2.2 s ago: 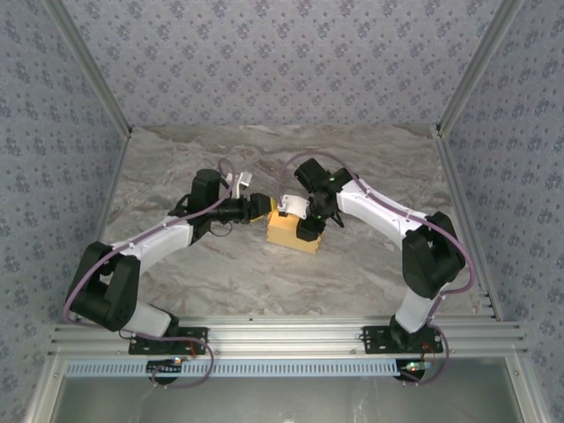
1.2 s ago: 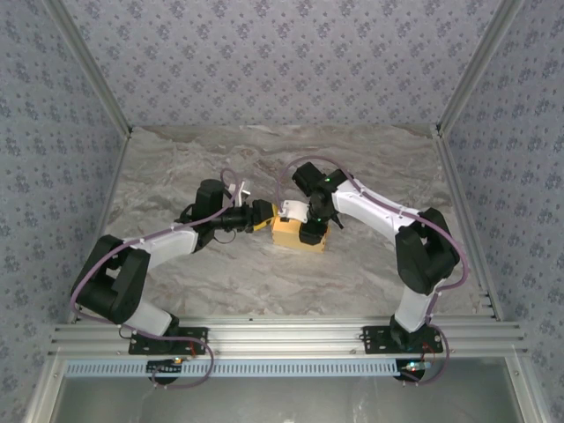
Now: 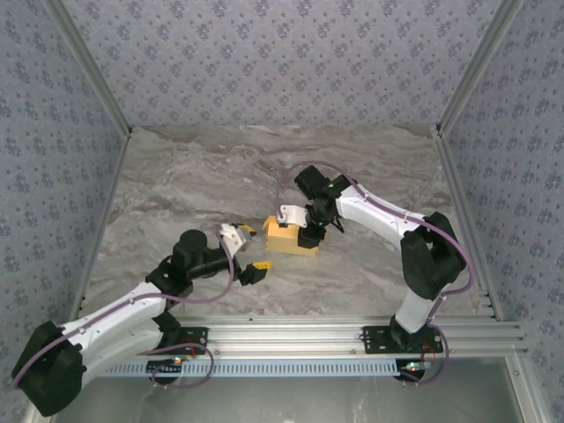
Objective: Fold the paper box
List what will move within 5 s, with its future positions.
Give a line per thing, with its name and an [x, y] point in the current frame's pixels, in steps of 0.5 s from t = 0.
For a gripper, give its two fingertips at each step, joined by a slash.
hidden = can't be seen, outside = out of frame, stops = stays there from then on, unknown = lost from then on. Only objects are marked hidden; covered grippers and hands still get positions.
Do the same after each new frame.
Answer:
robot's left gripper: [254, 231]/[270, 258] [261, 226]/[273, 251] [267, 222]/[276, 242] [267, 225]/[275, 241] [264, 225]/[272, 241] [265, 227]/[271, 242] [265, 226]/[271, 241] [262, 228]/[269, 244] [258, 224]/[266, 241] [257, 219]/[267, 242] [270, 220]/[276, 239]

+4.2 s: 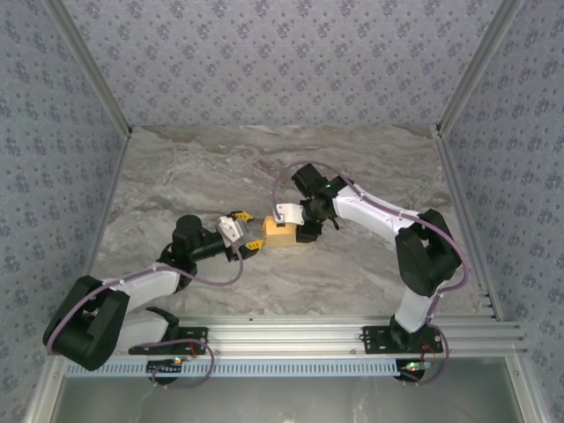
robot's left gripper: [252, 217]/[263, 238] [264, 219]/[272, 242] [271, 223]/[276, 239] [271, 225]/[276, 239] [271, 225]/[276, 240] [271, 225]/[275, 240] [271, 226]/[275, 240] [271, 225]/[276, 240] [271, 226]/[276, 240] [268, 217]/[276, 233] [251, 202]/[270, 225]
robot's right gripper: [298, 237]/[298, 223] [297, 240]/[296, 225] [294, 240]/[295, 222] [300, 225]/[308, 206] [328, 204]/[340, 204] [311, 219]/[321, 217] [316, 219]/[318, 218] stops

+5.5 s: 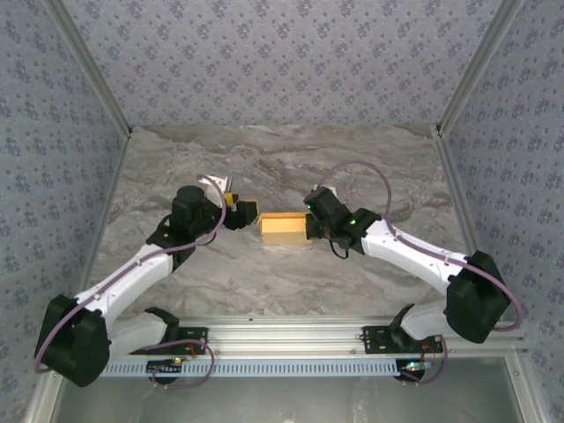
robot's left gripper: [237, 195]/[256, 200] [255, 218]/[267, 222] [257, 211]/[265, 214] [262, 213]/[265, 214] [265, 212]/[265, 212] [265, 210]/[266, 210] [265, 209]/[265, 209] [265, 209]/[265, 209] [264, 209]/[265, 209] [264, 209]/[265, 209] [262, 212]/[271, 214]

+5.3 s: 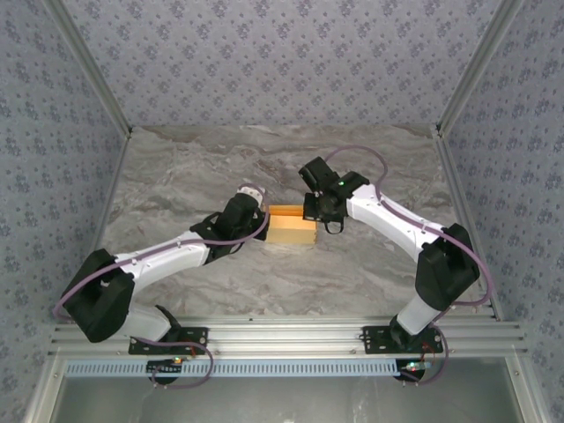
robot's left gripper: [264, 214]/[267, 214] [264, 213]/[265, 213] [264, 214]/[265, 214] [265, 214]/[265, 214] [266, 214]/[266, 214] [266, 214]/[267, 214] [267, 215]/[267, 215] [255, 219]/[270, 222] [237, 201]/[259, 202] [259, 203]/[273, 199] [263, 204]/[271, 202]
robot's right gripper: [315, 214]/[316, 214] [316, 215]/[317, 215] [315, 218]/[317, 219] [314, 219]/[325, 219] [304, 217]/[323, 197] [306, 241]/[311, 208] [307, 239]/[308, 216] [308, 228]/[308, 213] [307, 225]/[308, 209] [306, 222]/[307, 207] [304, 220]/[306, 204]

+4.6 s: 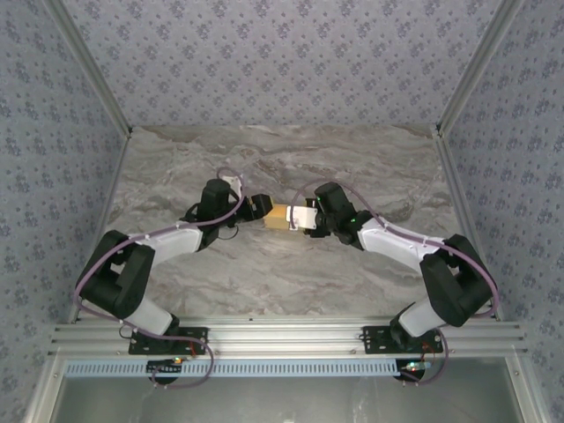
robot's left gripper: [260, 203]/[272, 199] [263, 204]/[272, 201] [262, 201]/[272, 196] [266, 198]/[271, 195] [265, 197]/[272, 195] [266, 196]/[273, 194] [265, 196]/[272, 193] [265, 196]/[272, 193] [266, 195]/[274, 193] [266, 196]/[275, 193] [249, 209]/[267, 205]
robot's right gripper: [306, 221]/[307, 206] [305, 220]/[307, 204] [305, 218]/[307, 203] [304, 219]/[307, 202] [307, 209]/[319, 194] [314, 201]/[327, 192] [310, 205]/[322, 197] [310, 206]/[322, 199] [299, 204]/[314, 184] [292, 228]/[299, 207] [295, 225]/[296, 209]

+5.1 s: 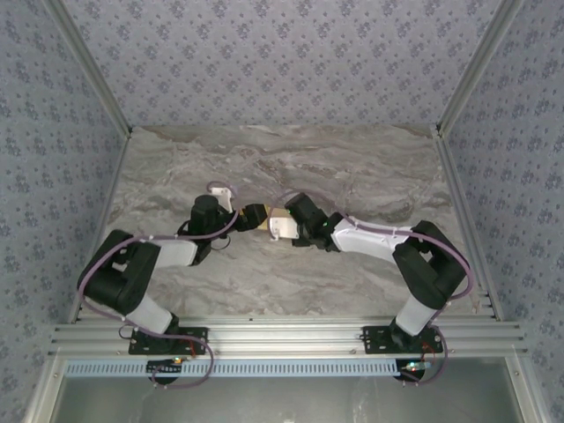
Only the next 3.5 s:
robot's left gripper: [248, 209]/[266, 206] [215, 209]/[242, 207] [170, 202]/[204, 202] [174, 214]/[204, 216] [163, 204]/[192, 202] stops
robot's right gripper: [297, 233]/[297, 214] [298, 243]/[301, 210] [352, 190]/[386, 176] [378, 223]/[410, 224] [381, 203]/[411, 206] stops

